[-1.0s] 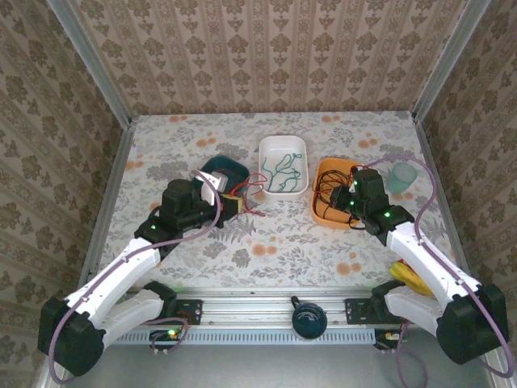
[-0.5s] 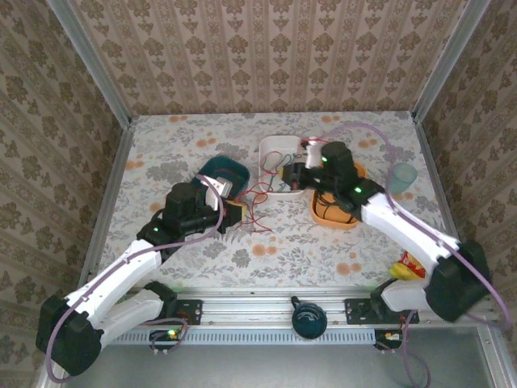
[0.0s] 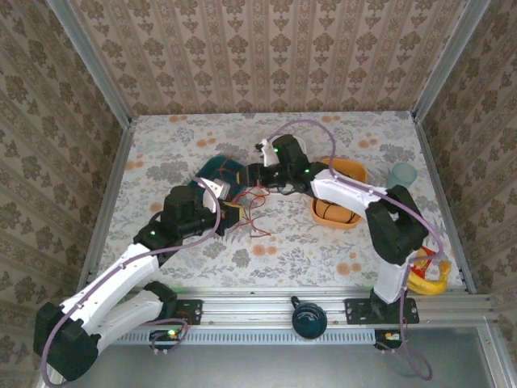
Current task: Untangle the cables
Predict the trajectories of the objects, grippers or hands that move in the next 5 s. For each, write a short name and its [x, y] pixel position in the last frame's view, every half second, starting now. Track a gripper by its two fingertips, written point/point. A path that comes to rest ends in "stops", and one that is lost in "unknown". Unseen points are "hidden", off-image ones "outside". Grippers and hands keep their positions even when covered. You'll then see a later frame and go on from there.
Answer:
red cable: [241, 186] [239, 188] [239, 188] [245, 185] [250, 179] [250, 180] [238, 175] [224, 180] [215, 186] stops
red cable: [253, 215] [253, 216] [253, 216] [263, 204] [290, 206] [277, 214] [268, 216] stops
robot's left gripper: [242, 209]/[242, 209] [244, 210]/[245, 211] [245, 211]/[246, 211] [244, 211]/[246, 212] [253, 217]/[265, 224] [259, 204]/[271, 212] [203, 199]/[221, 198] [146, 218]/[165, 208] [152, 215]/[172, 205] [156, 210]/[177, 201] [157, 210]/[178, 200]
robot's right gripper: [238, 178]/[249, 179] [273, 189]/[286, 186] [262, 195]/[272, 193] [281, 179]/[282, 179] [298, 173]/[299, 173] [296, 177]/[297, 177] [275, 156]/[276, 155] [232, 145]/[233, 146] [232, 162]/[233, 163] [242, 164]/[243, 164] [251, 166]/[252, 166]

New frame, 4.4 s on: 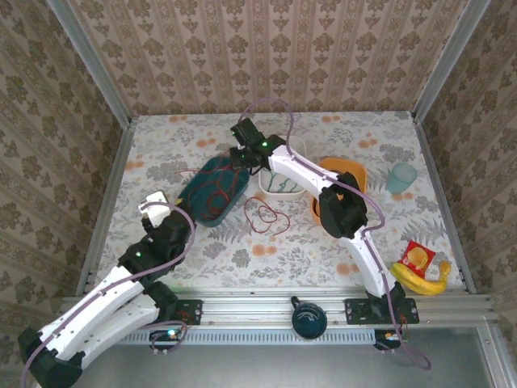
red cable: [266, 216] [266, 216] [266, 216] [266, 216] [266, 216] [264, 213] [253, 202] [241, 190] [232, 180] stops
robot's left gripper: [155, 211]/[176, 202] [157, 210]/[178, 200] [164, 207]/[186, 200] [201, 202]/[222, 202] [258, 204]/[276, 211] [257, 211]/[268, 214] [267, 194]/[268, 194] [200, 149]/[200, 149] [206, 176]/[207, 176] [157, 176]/[189, 165] [122, 215]/[150, 202]
robot's right gripper: [237, 160]/[238, 160] [252, 167]/[252, 166] [235, 172]/[237, 171] [257, 156]/[271, 153] [308, 172]/[323, 174] [320, 169]/[335, 171] [330, 170]/[345, 173] [329, 170]/[344, 174] [323, 173]/[338, 176] [337, 172]/[355, 176] [344, 187]/[374, 187]

